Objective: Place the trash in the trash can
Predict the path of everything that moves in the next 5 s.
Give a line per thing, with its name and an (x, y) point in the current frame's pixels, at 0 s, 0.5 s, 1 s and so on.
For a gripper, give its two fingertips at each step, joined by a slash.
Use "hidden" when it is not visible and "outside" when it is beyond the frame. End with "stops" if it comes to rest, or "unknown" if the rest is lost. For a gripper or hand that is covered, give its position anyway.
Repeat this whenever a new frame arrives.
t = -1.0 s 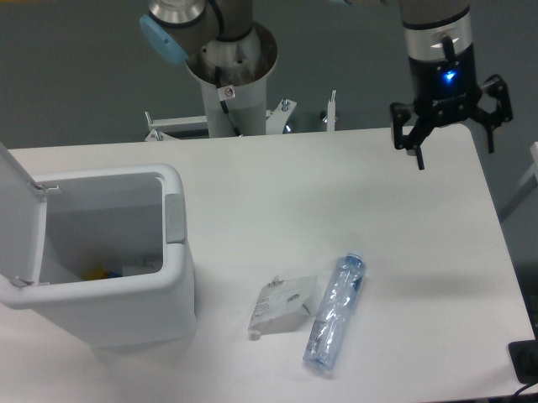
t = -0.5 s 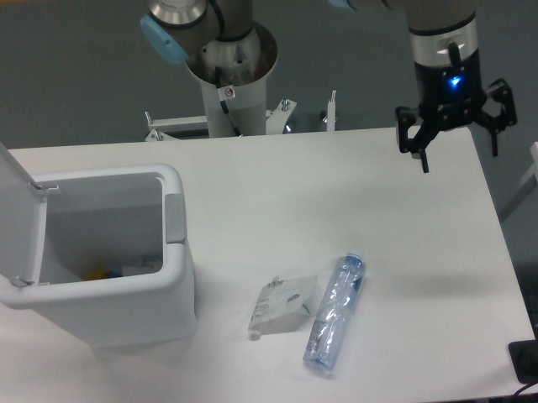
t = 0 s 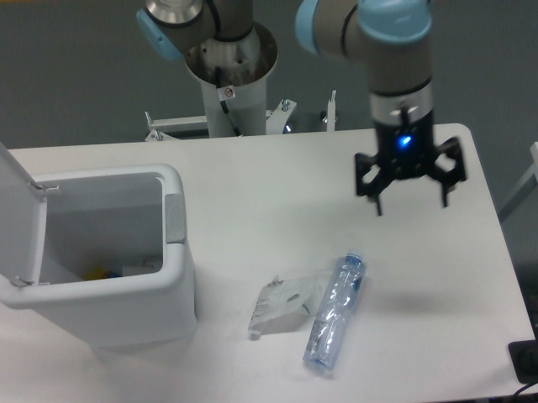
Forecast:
clear plastic wrapper: (283, 306) (283, 306) (283, 306) (278, 306) (270, 308) (257, 295) (233, 259) (208, 223) (121, 236) (129, 264) (129, 264)
gripper: (446, 200)/(386, 209) (364, 250)/(315, 238) (326, 292)/(285, 271) (306, 302)/(284, 292) (283, 299)/(283, 299) (280, 299)/(280, 299) (293, 270)/(293, 270) (220, 170)/(220, 170) (104, 178)/(82, 172) (171, 171)/(97, 155) (384, 265)/(323, 270)

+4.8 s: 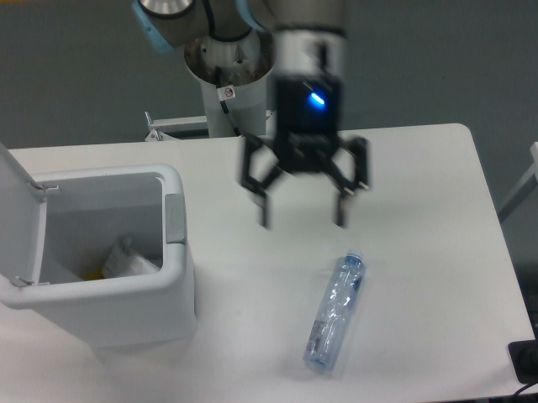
clear plastic bottle: (335, 313) (335, 313) (335, 313) (335, 313) (335, 313) (332, 313) (330, 311) (344, 312) (336, 304) (226, 262) (69, 254)
gripper: (315, 207)/(245, 206) (376, 302)/(321, 298) (352, 343)/(303, 334) (346, 349)/(299, 339) (348, 347)/(302, 339) (345, 346)/(310, 340) (343, 345)/(313, 340) (368, 344)/(332, 341) (380, 340)/(333, 342) (241, 282)/(184, 276) (87, 278)/(31, 263)

